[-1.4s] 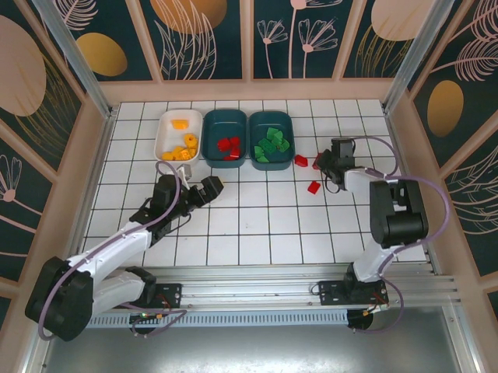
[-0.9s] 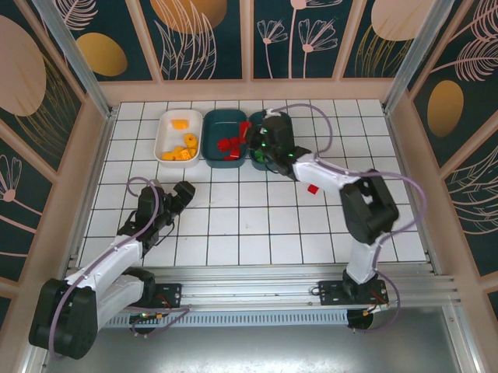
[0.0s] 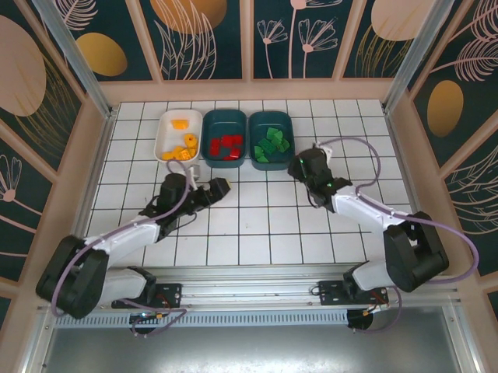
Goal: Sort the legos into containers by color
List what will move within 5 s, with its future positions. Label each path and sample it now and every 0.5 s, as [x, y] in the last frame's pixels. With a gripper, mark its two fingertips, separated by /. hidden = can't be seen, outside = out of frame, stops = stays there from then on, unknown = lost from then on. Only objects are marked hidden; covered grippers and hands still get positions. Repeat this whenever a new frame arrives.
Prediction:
sloped red lego brick: hidden hidden [300, 160] [300, 160] hidden hidden [300, 166] [299, 182] hidden hidden [225, 140]
robot's left gripper: [214, 194]/[229, 184] [235, 197]/[250, 191] [224, 198]/[242, 191] [169, 202]/[183, 185] [174, 201]/[188, 186] [195, 198]/[208, 186] [205, 195]/[219, 184] [204, 195]/[218, 185] [204, 196]/[218, 185] [201, 196]/[216, 186] [157, 197]/[172, 180]
robot's right gripper: [296, 162]/[313, 168] [311, 185]/[325, 191] [310, 181]/[315, 183] [233, 144]/[239, 144] [223, 138]/[237, 136] [315, 157]/[329, 162] [309, 146]/[321, 150] [304, 174]/[313, 175] [293, 178]/[309, 182] [291, 187]/[297, 187] [228, 144]/[236, 144]

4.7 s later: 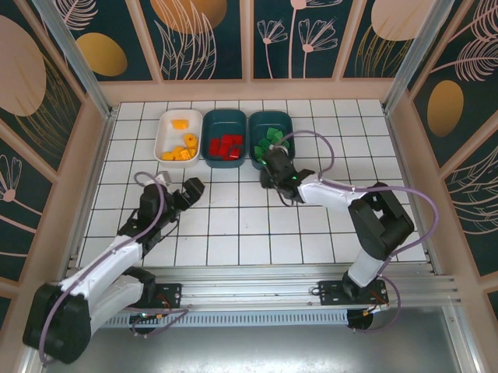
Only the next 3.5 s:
sloped red lego brick: hidden [225, 140] [236, 145] stops
robot's left gripper: [184, 196]/[200, 183] [156, 201]/[171, 184] [152, 182]/[170, 168] [135, 175]/[153, 158] [157, 158]/[184, 152] [139, 169]/[168, 165] [127, 168]/[156, 162] [132, 171]/[159, 165]
robot's right gripper: [267, 174]/[273, 174] [222, 145]/[236, 144] [244, 144]/[270, 140] [256, 155]/[284, 145] [299, 155]/[327, 152] [321, 178]/[350, 173] [325, 178]/[352, 175] [332, 166]/[358, 167]

